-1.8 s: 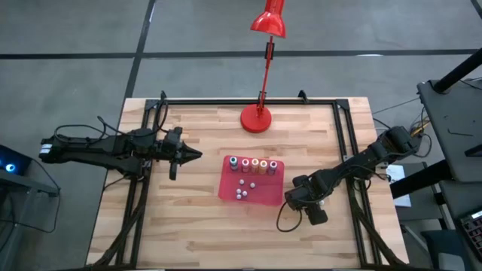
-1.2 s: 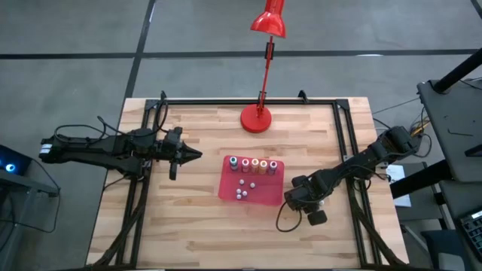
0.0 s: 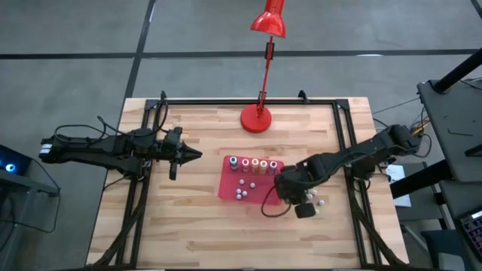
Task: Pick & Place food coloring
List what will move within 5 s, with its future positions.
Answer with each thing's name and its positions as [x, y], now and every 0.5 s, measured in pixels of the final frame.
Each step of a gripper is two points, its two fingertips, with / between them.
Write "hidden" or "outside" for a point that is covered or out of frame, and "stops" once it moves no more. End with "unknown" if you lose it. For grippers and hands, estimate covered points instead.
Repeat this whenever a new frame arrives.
robot's right gripper: [289, 203]/[288, 200] [276, 195]/[275, 192] [262, 196]/[261, 194] [254, 195]/[253, 193] [253, 195]/[252, 192] stops

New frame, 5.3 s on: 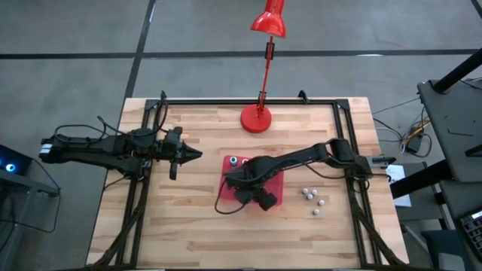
robot's right gripper: [254, 198]/[249, 193] [262, 195]/[259, 190] [273, 197]/[272, 191] [283, 198]/[283, 192] [302, 194]/[302, 189] [306, 194]/[307, 189] stops

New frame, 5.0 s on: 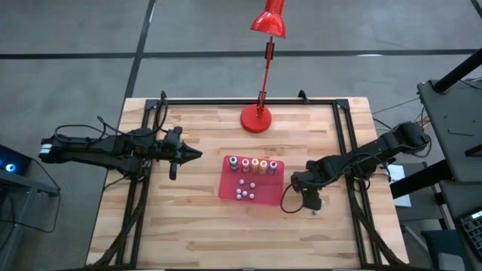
robot's right gripper: [306, 195]/[306, 187] [306, 195]/[306, 190] [303, 197]/[304, 190] [304, 196]/[304, 191] [305, 194]/[305, 192] [305, 195]/[305, 193] [288, 191]/[288, 189] [274, 193]/[273, 191] [271, 181]/[269, 179] [269, 178]/[267, 176] [262, 180]/[260, 178]

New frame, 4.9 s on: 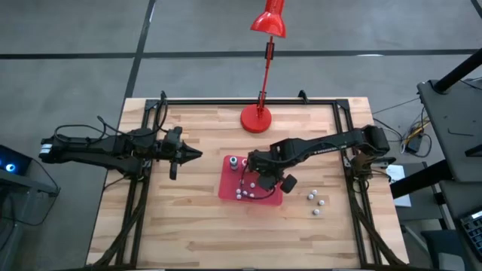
robot's right gripper: [266, 180]/[264, 178] [258, 181]/[256, 180] [252, 181]/[249, 180] [250, 183]/[247, 182] stops

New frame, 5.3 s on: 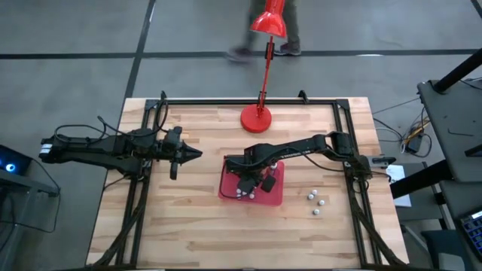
robot's right gripper: [249, 183]/[245, 181] [250, 183]/[245, 180] [250, 182]/[245, 179] [255, 186]/[251, 181] [273, 192]/[271, 186] [286, 199]/[284, 194] [305, 198]/[303, 193] [316, 195]/[316, 191] [319, 195]/[318, 192] [315, 193]/[312, 187] [315, 194]/[311, 187]

